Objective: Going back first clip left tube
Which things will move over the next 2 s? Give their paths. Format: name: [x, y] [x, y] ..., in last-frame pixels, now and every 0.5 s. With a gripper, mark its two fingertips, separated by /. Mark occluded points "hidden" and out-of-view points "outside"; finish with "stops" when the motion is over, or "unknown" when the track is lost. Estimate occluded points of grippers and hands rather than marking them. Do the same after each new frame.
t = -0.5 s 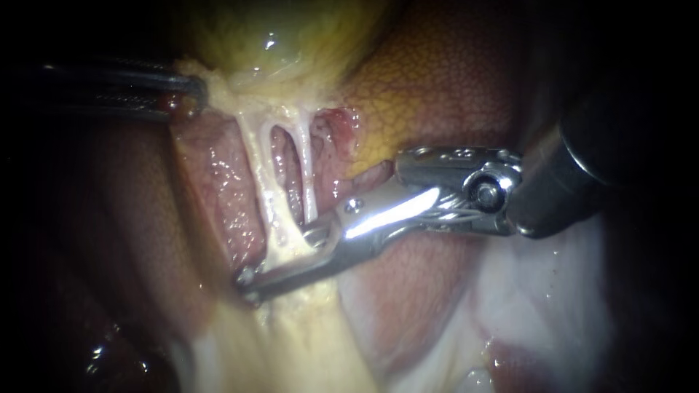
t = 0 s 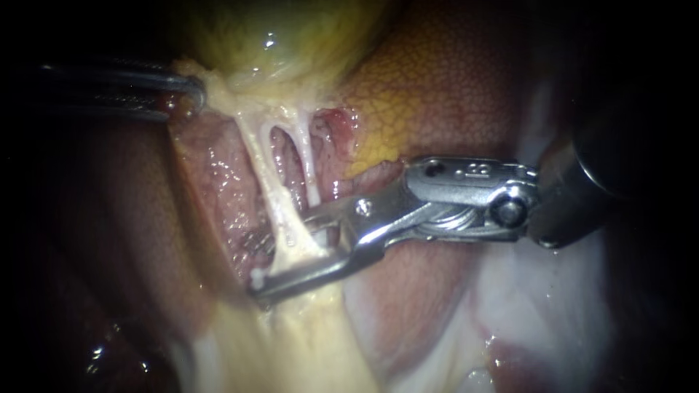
white surgical clip: [287, 260] [285, 265] [284, 270] [287, 275] [296, 281]
green gallbladder with pale tubes: [282, 71] [281, 72] [280, 74] [283, 77] [290, 84]
left gripper: [203, 86]/[197, 108] [201, 87]/[195, 109] [200, 87]/[193, 110] [207, 92]/[200, 115] [226, 105]/[219, 127]
right gripper: [240, 245]/[252, 296] [295, 232]/[305, 299] [350, 219]/[357, 301] [394, 201]/[397, 290] [412, 186]/[415, 274]

